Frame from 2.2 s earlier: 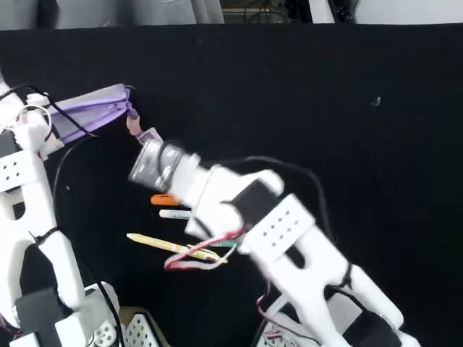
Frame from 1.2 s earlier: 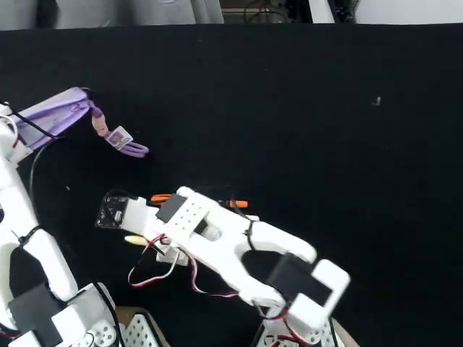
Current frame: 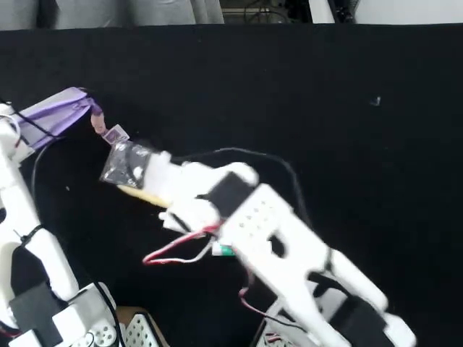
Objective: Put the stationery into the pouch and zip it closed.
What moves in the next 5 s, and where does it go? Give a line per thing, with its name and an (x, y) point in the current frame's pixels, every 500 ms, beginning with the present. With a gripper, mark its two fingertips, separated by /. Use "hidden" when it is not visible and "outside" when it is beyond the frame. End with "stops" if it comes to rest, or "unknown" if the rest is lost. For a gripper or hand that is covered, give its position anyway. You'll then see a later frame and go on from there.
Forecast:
purple mesh zipper pouch: (47, 119) (122, 116) (156, 118) (174, 120) (185, 121) (188, 121) (185, 119) (162, 116) (122, 106) (78, 101) (71, 93)
yellow pen: (166, 203) (187, 118) (181, 83) (181, 98) (178, 107) (171, 107) (191, 101) hidden hidden (74, 103) (64, 96)
left gripper: (17, 137)/(14, 130) (87, 121)/(85, 114) (122, 121)/(120, 114) (137, 122)/(136, 115) (147, 123)/(147, 116) (148, 124)/(148, 116) (148, 124)/(148, 116) (126, 121)/(125, 114) (85, 117)/(82, 110) (47, 116)/(43, 108) (41, 107)/(37, 100)
right gripper: (161, 205)/(164, 197) (176, 114)/(182, 108) (176, 88)/(186, 80) (173, 101)/(184, 91) (168, 109)/(180, 96) (160, 107)/(173, 95) (182, 99)/(197, 93) (190, 98)/(223, 79) (202, 98)/(246, 67) (189, 121)/(224, 90) (176, 181)/(195, 147)

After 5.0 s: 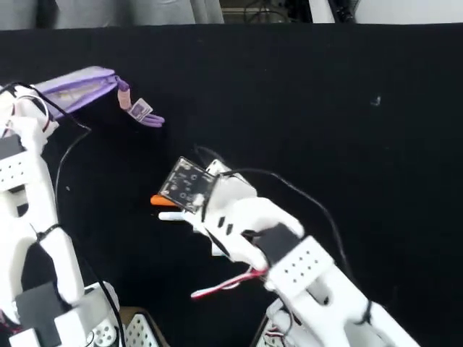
purple mesh zipper pouch: (71, 93) (51, 69) (46, 74) (35, 81) (27, 86) (33, 85) (74, 95) (122, 109) (153, 121) (159, 132) (168, 133)
yellow pen: (64, 96) (49, 45) (45, 49) (29, 60) (18, 68) (26, 67) (71, 78) (122, 94) (152, 110) (153, 132) hidden
orange and black marker: (200, 202) (200, 202) hidden hidden (205, 197) (223, 174) (230, 137) (231, 107) (223, 99) (179, 129) (169, 126)
left gripper: (41, 107)/(37, 100) (9, 95)/(4, 88) (4, 104)/(1, 97) outside outside outside (58, 114)/(56, 107) (80, 119)/(79, 111) (113, 126)/(112, 119) (123, 132)/(122, 125) (132, 134)/(130, 127)
right gripper: (176, 181)/(195, 147) (184, 210)/(200, 177) (185, 214)/(198, 188) (188, 209)/(196, 192) (192, 200)/(197, 189) (207, 175)/(212, 165) (210, 134)/(217, 124) (211, 102)/(225, 91) (208, 96)/(228, 85) (166, 132)/(182, 116) (158, 130)/(176, 114)

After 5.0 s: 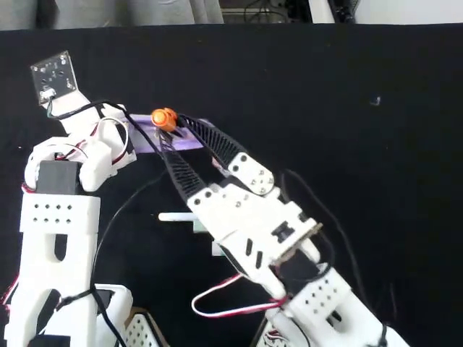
purple mesh zipper pouch: (168, 133) (162, 133) (152, 131) (107, 121) (62, 111) (41, 118) (36, 119) (36, 119) (36, 119) (81, 119) (146, 134)
orange and black marker: (169, 126) (159, 122) (159, 134) (107, 123) (55, 113) (30, 119) (26, 120) (26, 120) (26, 120) (71, 120) (139, 132)
pastel white pen: (208, 216) (208, 216) (208, 216) (208, 216) (208, 216) hidden hidden hidden hidden hidden (247, 90)
left gripper: (132, 134)/(130, 127) (126, 134)/(124, 127) (116, 133)/(114, 126) (73, 131)/(70, 124) (30, 129)/(27, 121) (10, 137)/(7, 130) (6, 139)/(2, 132) (6, 139)/(2, 132) (6, 139)/(2, 132) (47, 134)/(44, 127) (107, 137)/(106, 130)
right gripper: (158, 130)/(176, 114) (147, 125)/(163, 110) (150, 128)/(174, 97) (155, 148)/(176, 115) (159, 168)/(177, 132) (172, 217)/(185, 182) (185, 227)/(194, 204) (189, 207)/(196, 190) (192, 186)/(197, 177) (208, 122)/(215, 114) (218, 76)/(234, 65)

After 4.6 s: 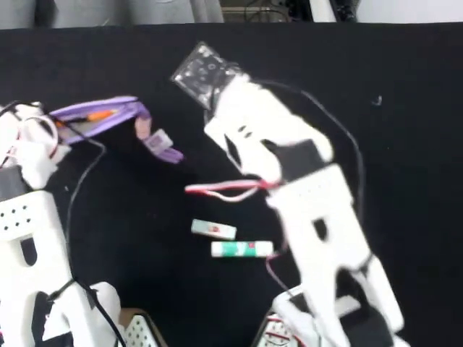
purple mesh zipper pouch: (92, 119) (159, 137) (181, 141) (180, 141) (180, 142) (169, 139) (120, 121) (80, 114) (61, 114) (54, 114) (54, 114)
orange and black marker: (82, 120) (153, 134) (172, 139) (172, 139) (171, 140) (161, 137) (113, 122) (76, 114) (56, 114) (48, 114) (48, 114)
pastel white pen: hidden (247, 90) (200, 122) (188, 130) (176, 139) (155, 142) (100, 123) (59, 115) (40, 117) (33, 118) (33, 118)
left gripper: (58, 133)/(55, 126) (119, 138)/(119, 131) (139, 141)/(139, 134) (139, 141)/(139, 134) (139, 141)/(139, 134) (130, 139)/(129, 132) (84, 131)/(81, 123) (46, 128)/(43, 121) (27, 130)/(24, 122) (20, 130)/(17, 123) (20, 130)/(17, 123)
right gripper: (211, 107)/(220, 99) (219, 69)/(237, 57) (175, 113)/(192, 97) (168, 126)/(187, 105) (161, 139)/(183, 112) (162, 144)/(187, 115) (196, 119)/(223, 96) (213, 137)/(239, 116) (205, 191)/(225, 164) (202, 221)/(217, 194) (204, 234)/(214, 211)

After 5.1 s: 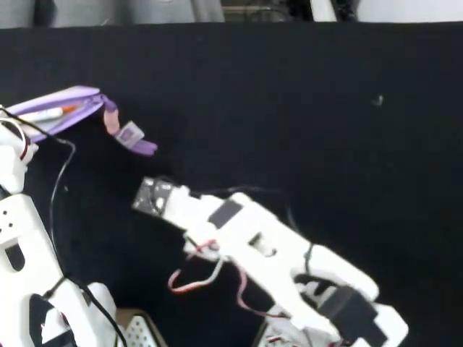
purple mesh zipper pouch: (54, 114) (69, 118) (85, 122) (124, 129) (153, 135) (157, 133) (158, 132) (152, 130) (149, 129) (150, 129) (130, 126)
orange and black marker: (48, 114) (63, 118) (78, 121) (119, 129) (147, 135) (149, 134) hidden (148, 134) hidden (148, 131) (126, 128)
pastel white pen: (33, 118) (47, 121) (62, 124) (103, 129) (132, 137) (135, 140) (136, 140) (133, 140) (132, 140) hidden hidden
small pale green eraser: hidden hidden hidden hidden (213, 114) (196, 101) (174, 113) (160, 119) (159, 123) hidden hidden
left gripper: (20, 130)/(17, 123) (35, 132)/(31, 125) (49, 134)/(46, 127) (86, 135)/(84, 128) (114, 137)/(113, 129) (120, 134)/(120, 127) (121, 133)/(121, 126) (119, 133)/(119, 125) (119, 132)/(118, 125) (120, 132)/(119, 125) (97, 131)/(96, 124)
right gripper: (204, 237)/(213, 214) (203, 217)/(211, 199) (201, 196)/(208, 184) (198, 141)/(211, 128) (191, 104)/(211, 88) (177, 92)/(196, 77) (157, 108)/(176, 92) (146, 116)/(164, 101) (141, 113)/(164, 94) (144, 110)/(169, 88) (195, 98)/(227, 80)

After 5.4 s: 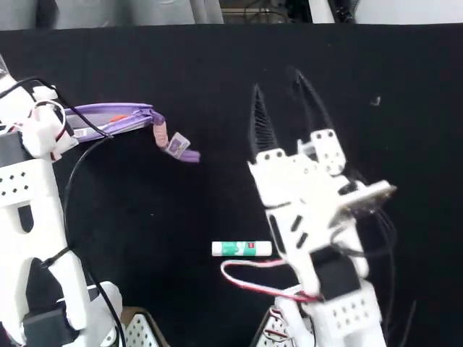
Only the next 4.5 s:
purple mesh zipper pouch: (106, 121) (95, 119) (84, 117) (72, 113) (71, 113) (74, 113) (114, 121) (156, 128) (185, 133) (187, 133)
orange and black marker: (100, 124) (88, 121) (78, 119) hidden hidden hidden hidden hidden (180, 130) (179, 130)
green and white glue stick: (242, 249) (242, 249) (242, 249) hidden hidden hidden hidden hidden (234, 107) (215, 98)
left gripper: (69, 130)/(67, 123) (59, 128)/(56, 121) (48, 125)/(45, 118) (36, 121)/(33, 114) (35, 121)/(32, 114) (38, 124)/(35, 117) (78, 126)/(76, 119) (120, 128)/(119, 120) (148, 129)/(148, 121) (148, 129)/(148, 121)
right gripper: (256, 84)/(295, 69) (234, 152)/(260, 128) (217, 217)/(231, 184) (229, 258)/(238, 230) (231, 257)/(236, 240) (221, 232)/(226, 216) (219, 185)/(230, 168) (217, 138)/(236, 118) (211, 100)/(235, 81) (200, 89)/(225, 74)

